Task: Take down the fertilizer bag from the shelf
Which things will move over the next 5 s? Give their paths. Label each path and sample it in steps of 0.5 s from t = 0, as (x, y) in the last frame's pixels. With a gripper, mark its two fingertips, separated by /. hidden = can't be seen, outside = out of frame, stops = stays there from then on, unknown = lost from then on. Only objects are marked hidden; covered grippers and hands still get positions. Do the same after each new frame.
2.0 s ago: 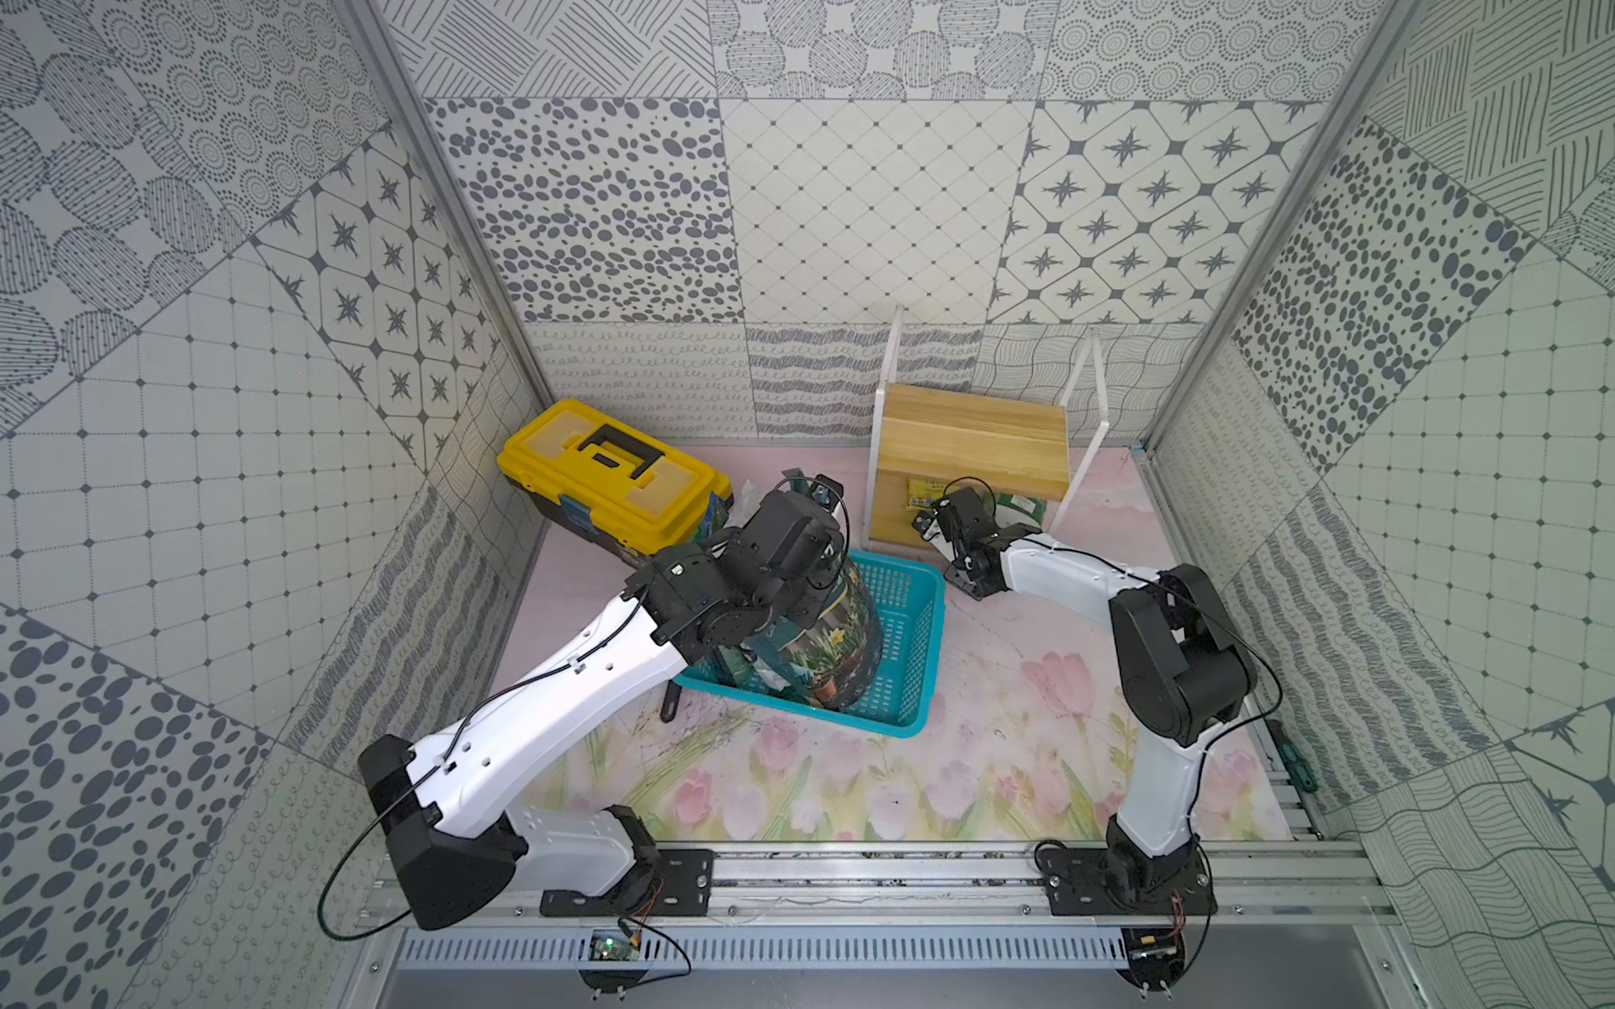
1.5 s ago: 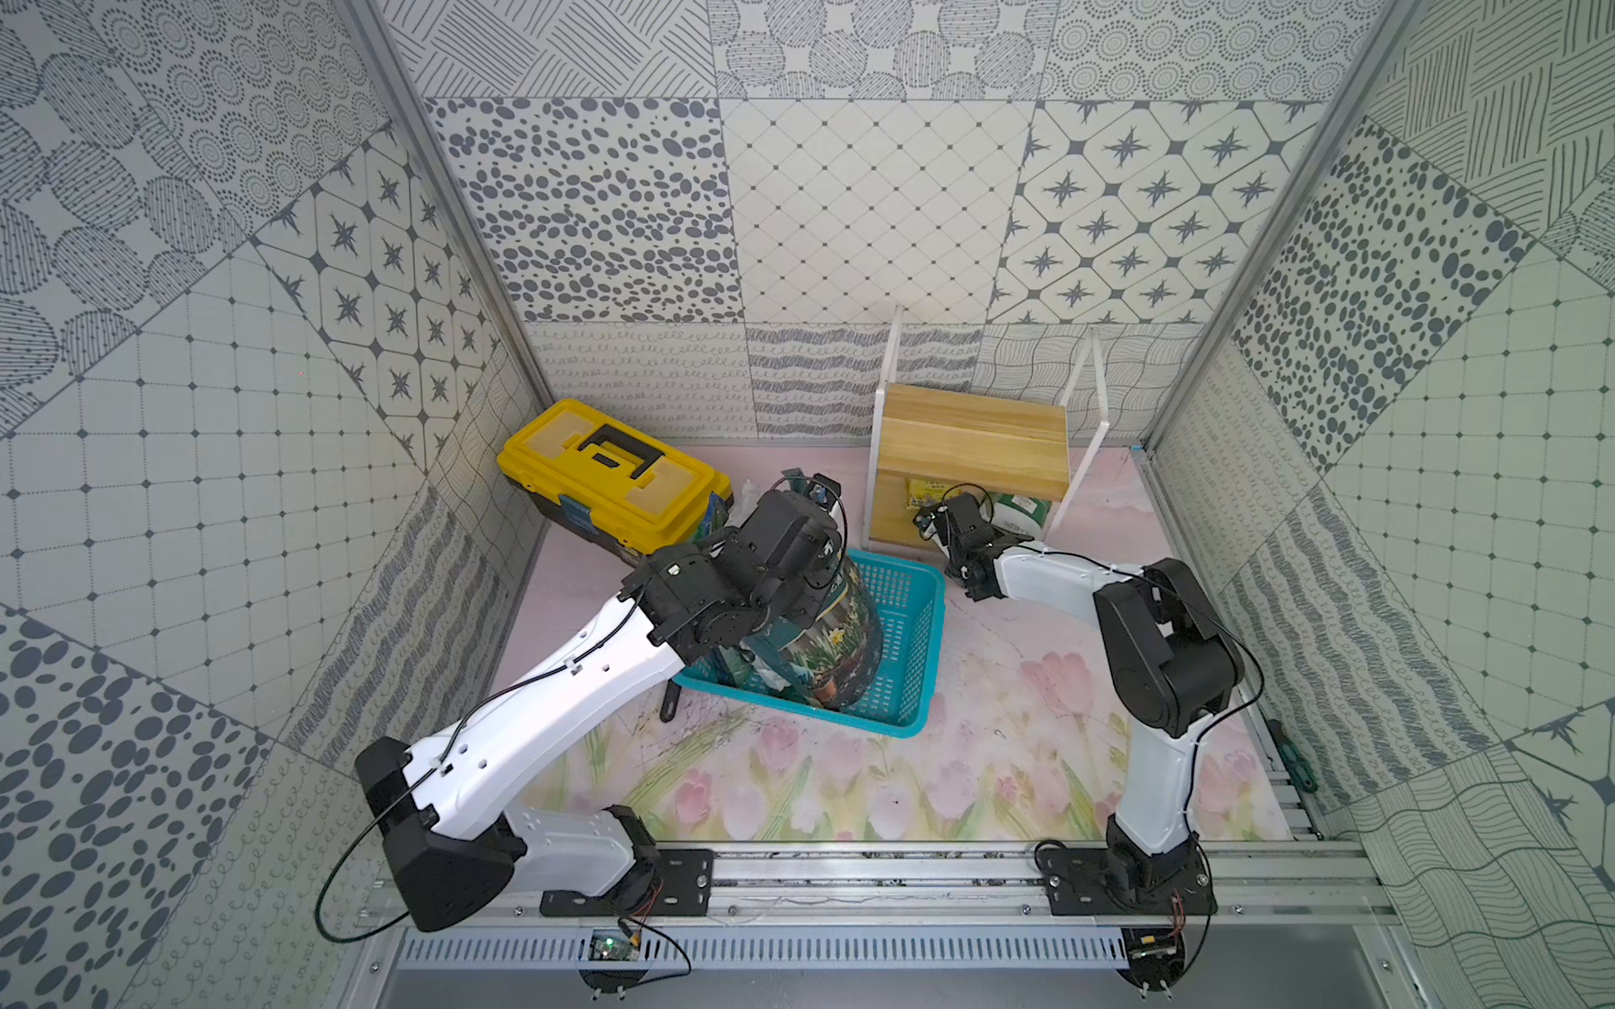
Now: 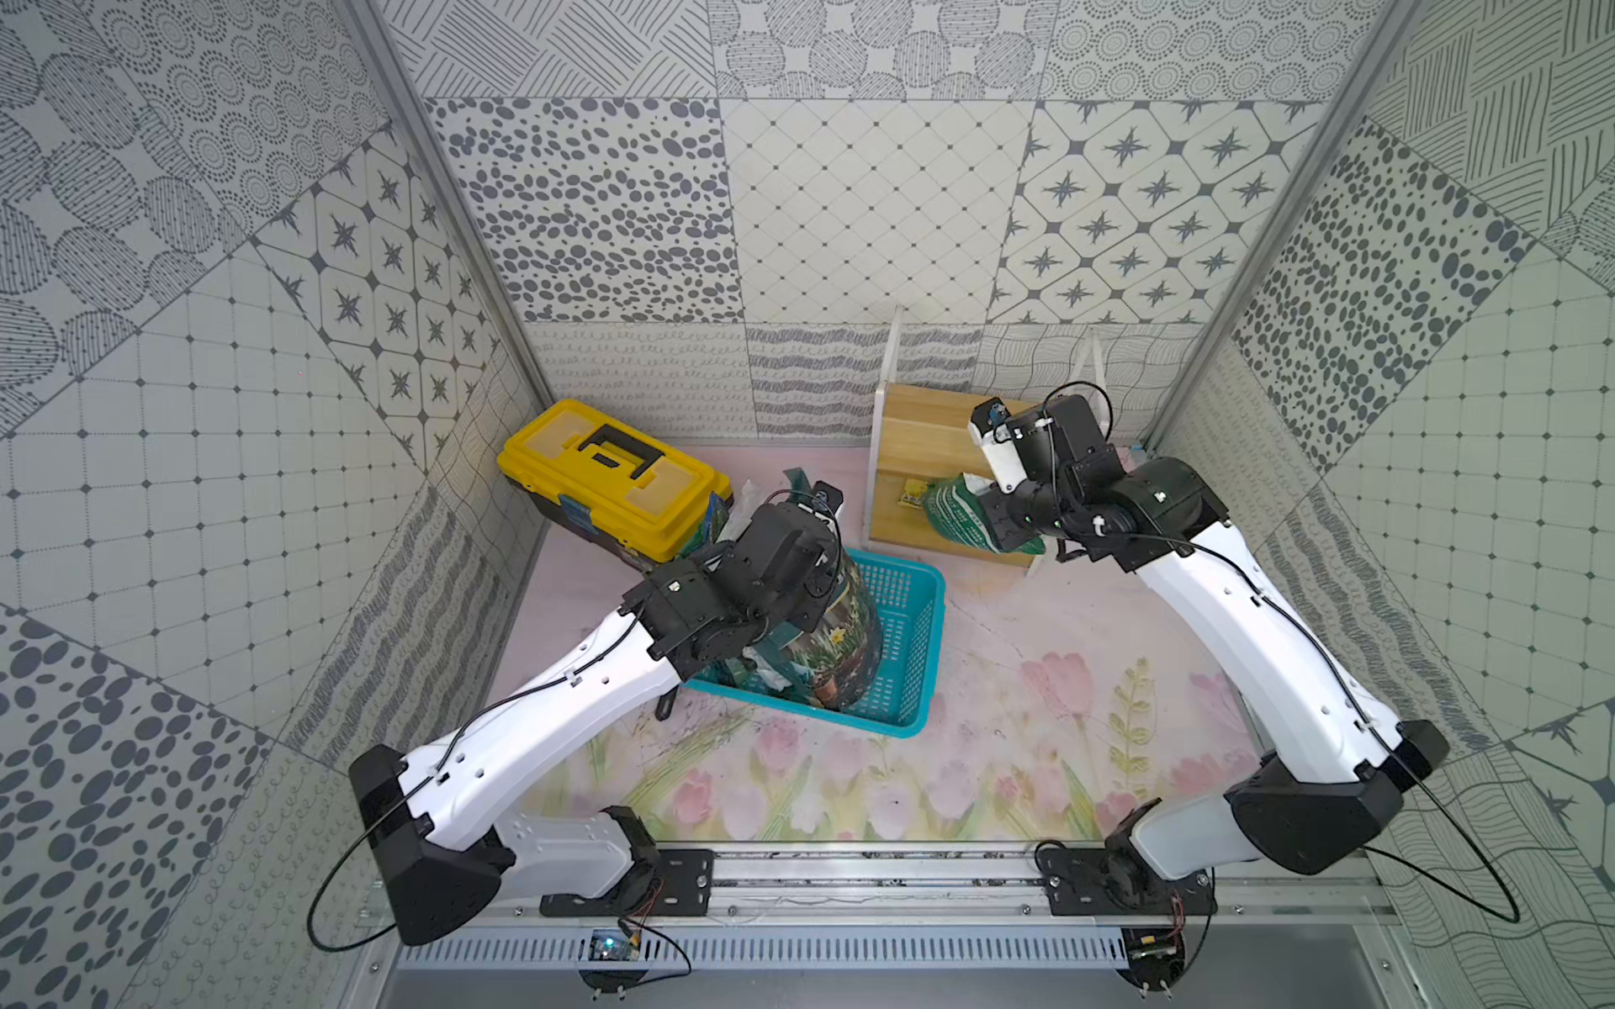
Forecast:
small green fertilizer bag: (966, 515) (941, 563) (916, 610) (908, 603) (900, 595) stops
robot's left gripper: (801, 557)/(823, 570) (799, 560)/(822, 573) (801, 561)/(823, 574) (799, 562)/(822, 575) (776, 532)/(845, 568) (805, 488)/(875, 528) (822, 507)/(889, 546) (814, 516)/(881, 553) (800, 527)/(866, 566) stops
robot's right gripper: (994, 500)/(996, 499) (945, 552)/(946, 552) (925, 588)/(927, 588) (899, 563)/(901, 563) (914, 532)/(953, 525) (1101, 457)/(1127, 475) (1022, 554)/(1036, 566) (975, 541)/(985, 554) (952, 514)/(960, 529) (945, 511)/(953, 531) (942, 504)/(944, 511)

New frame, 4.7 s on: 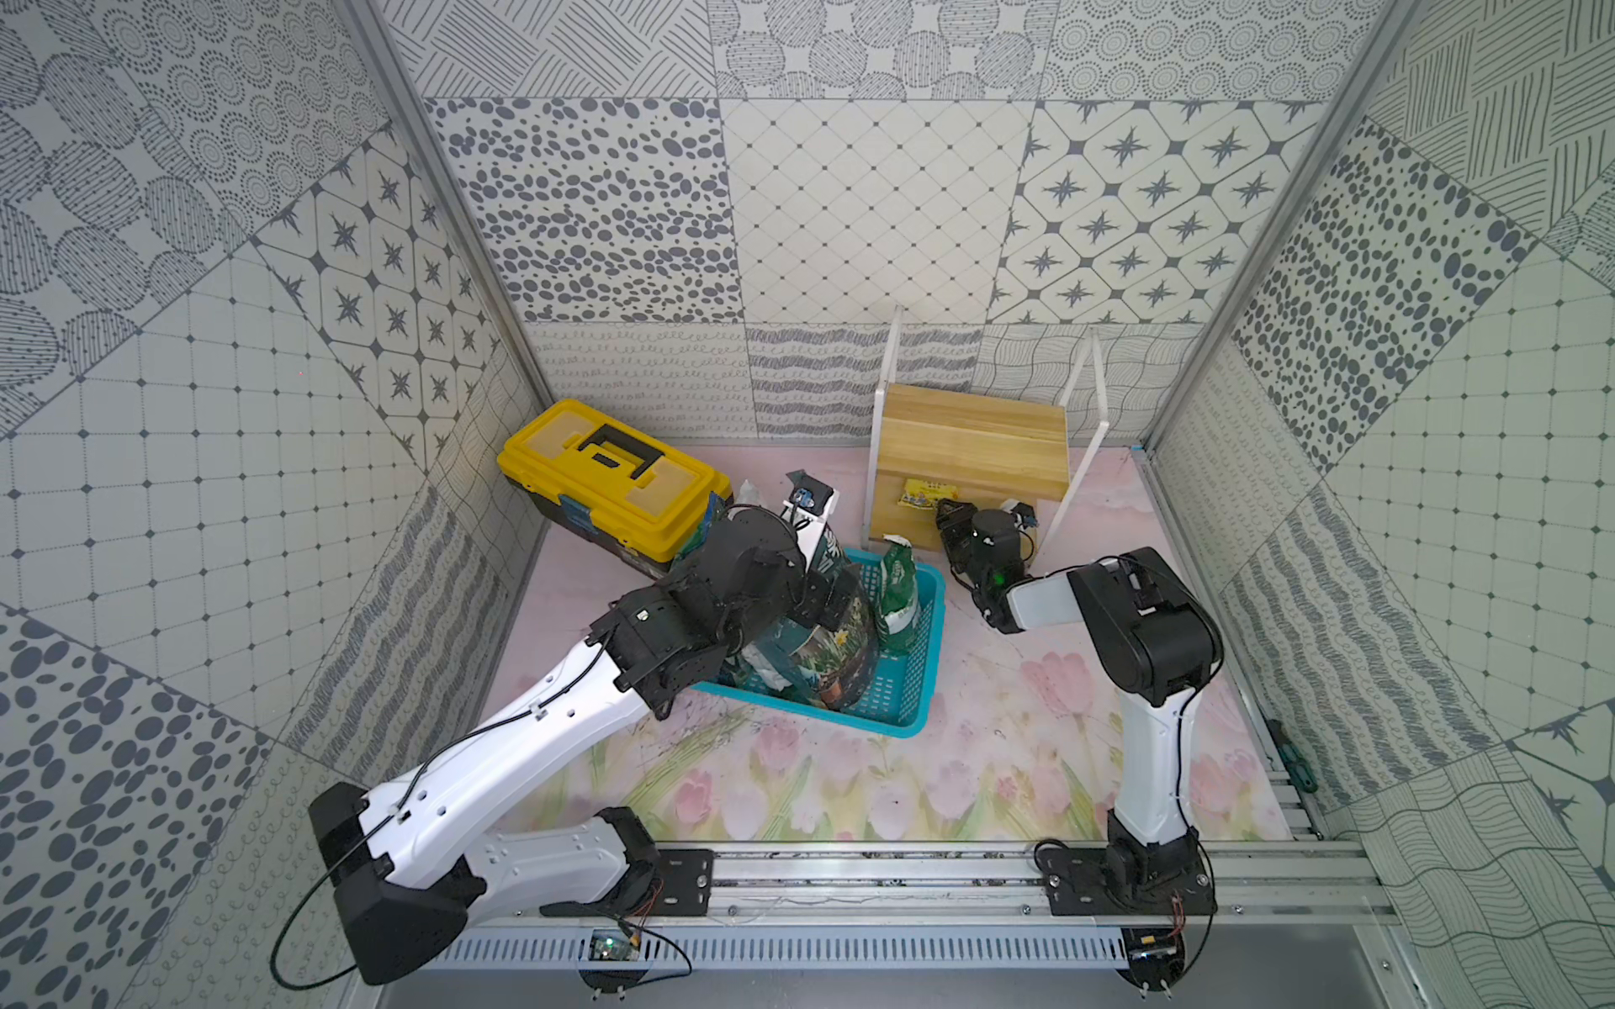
small yellow fertilizer bag: (929, 497) (931, 499) (941, 510) (943, 516) (947, 516) (951, 515) (931, 569) (893, 642) (878, 664) (890, 677) (908, 684)
robot's left gripper: (791, 528)/(857, 566) (786, 527)/(853, 565) (784, 532)/(850, 570) (783, 532)/(850, 570) (780, 533)/(847, 571) (780, 533)/(847, 570) (778, 523)/(846, 556) (708, 515)/(777, 520) (665, 552)/(727, 535) (662, 559)/(723, 538) (643, 568)/(702, 543)
robot's right gripper: (942, 501)/(948, 522) (944, 510)/(944, 510) (958, 526)/(958, 526) (967, 511)/(967, 511) (972, 509)/(972, 509) (975, 496)/(975, 496) (946, 550)/(946, 550) (897, 615)/(897, 615) (885, 648)/(885, 648) (893, 655)/(901, 656) (925, 607)/(949, 608)

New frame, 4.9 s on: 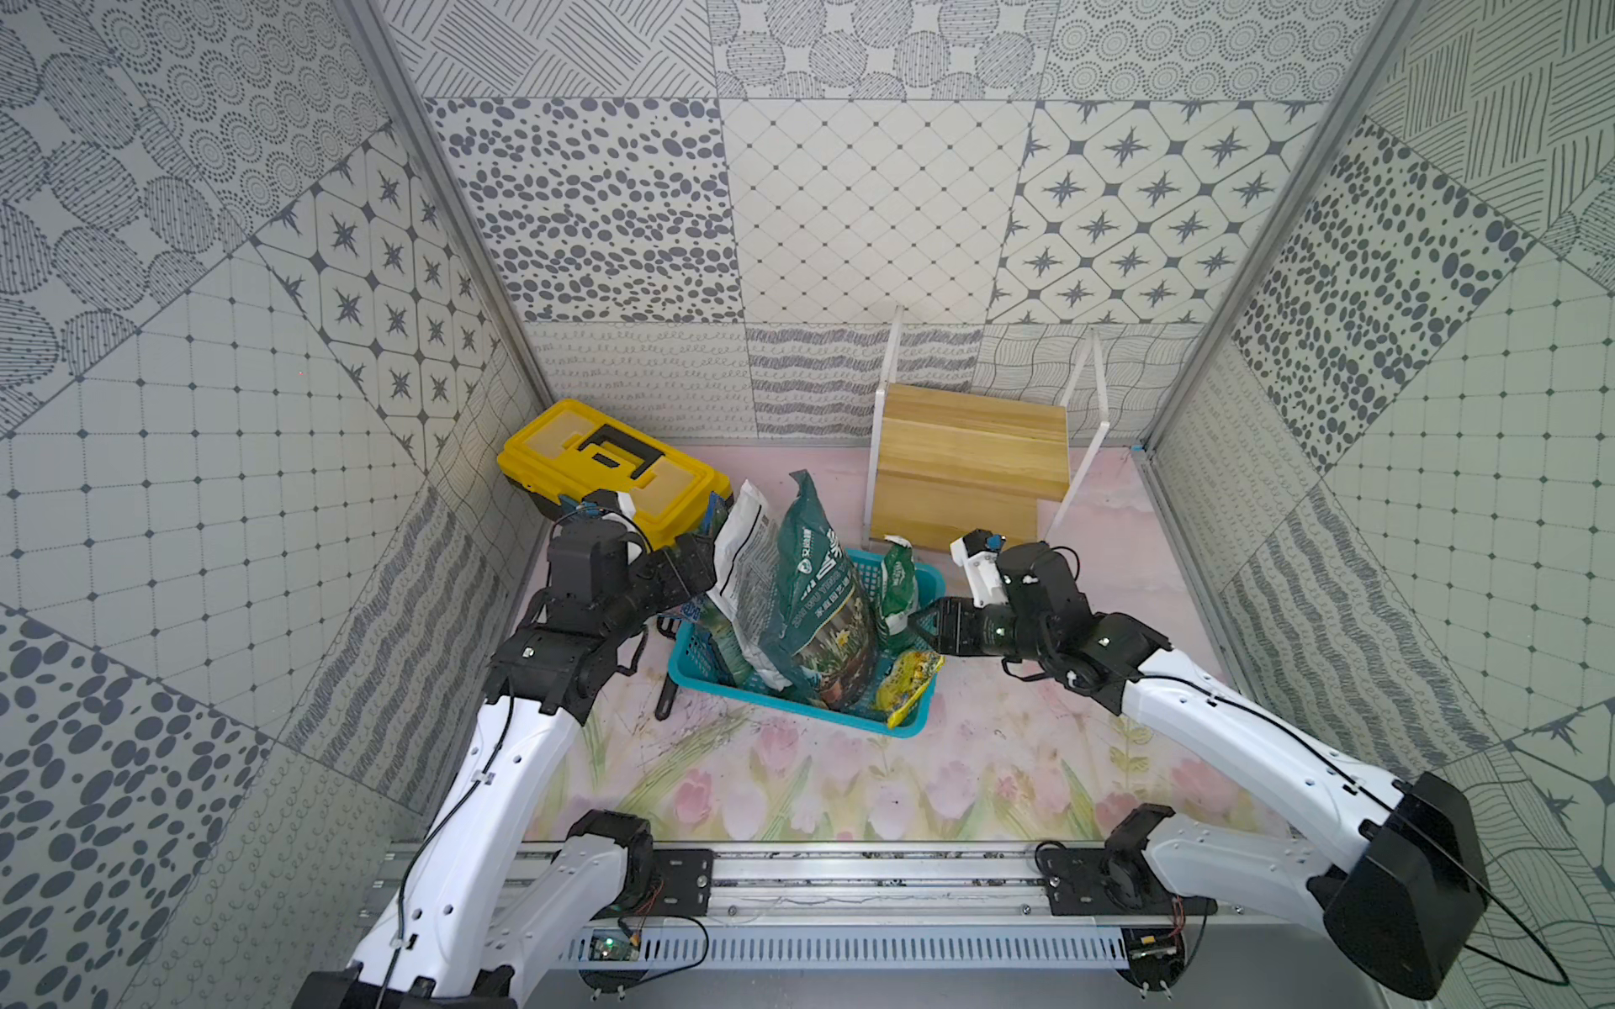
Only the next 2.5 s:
robot's left gripper: (650, 566)/(710, 543) (655, 582)/(710, 568) (669, 603)/(724, 599) (684, 578)/(736, 580) (698, 558)/(749, 566) (696, 552)/(748, 559)
robot's right gripper: (912, 619)/(935, 620) (1044, 563)/(1079, 574) (1075, 571)/(1112, 582) (1043, 572)/(1083, 575) stops

